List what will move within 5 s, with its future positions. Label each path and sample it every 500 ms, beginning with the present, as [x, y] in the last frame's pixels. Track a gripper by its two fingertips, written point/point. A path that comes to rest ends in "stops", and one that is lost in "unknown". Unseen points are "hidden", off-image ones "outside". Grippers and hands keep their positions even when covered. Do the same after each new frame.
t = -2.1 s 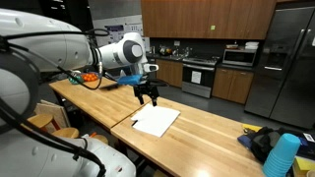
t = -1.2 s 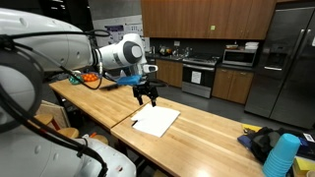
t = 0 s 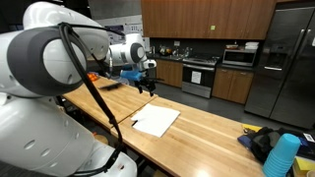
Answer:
gripper: [152, 97]/[142, 94] [152, 93]/[142, 90] [151, 94]/[142, 91] [147, 95]/[138, 92] [146, 95]/[138, 89] [145, 95]/[137, 89] [145, 95]/[137, 89] [143, 102]/[134, 97] [142, 104]/[133, 101] [145, 99]/[136, 98] [142, 99]/[134, 98]

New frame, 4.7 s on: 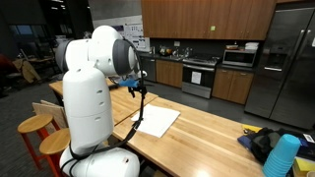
gripper: [144, 99]/[135, 97] [144, 100]/[135, 99] [148, 103]/[140, 103] stops

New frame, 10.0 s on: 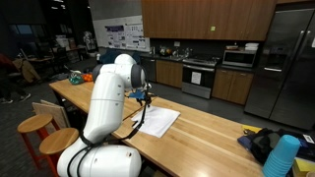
white cloth with black trim: [156, 120] [155, 120] [155, 120] [155, 119] [155, 118] [155, 118] [156, 120] [156, 121] [171, 130] [178, 135] [184, 140]
gripper: [149, 106]/[142, 105] [148, 107]/[145, 106] [145, 106]/[145, 106] [145, 104]/[145, 104] [148, 99]/[148, 99] [150, 98]/[150, 98] [160, 105]/[160, 105] [172, 111]/[172, 111] [198, 119]/[198, 119] [228, 134]/[225, 135] [226, 132]/[220, 132]

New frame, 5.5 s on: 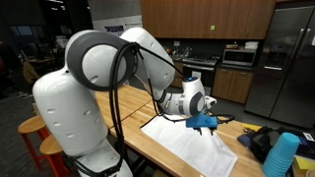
gripper: [216, 133]/[207, 134] [196, 138]/[182, 132] [207, 141]/[192, 133] [214, 136]/[200, 134] [218, 133]/[204, 133] [232, 140]/[217, 141] [242, 146]/[225, 148] [228, 138]/[215, 141] [225, 144]/[214, 146] [230, 151]/[217, 152] [224, 152]/[220, 152]

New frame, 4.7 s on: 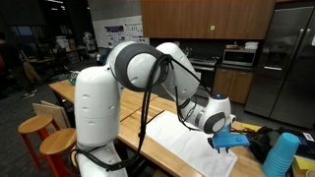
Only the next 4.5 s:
gripper: [228, 151]/[219, 152] [220, 152]/[220, 152] [215, 154]/[215, 154] [224, 153]/[224, 153] [236, 143]/[236, 143] [235, 142]/[230, 144] [224, 146]/[212, 147] [220, 149]/[203, 145] [220, 143]/[203, 139] [206, 141]/[191, 137]

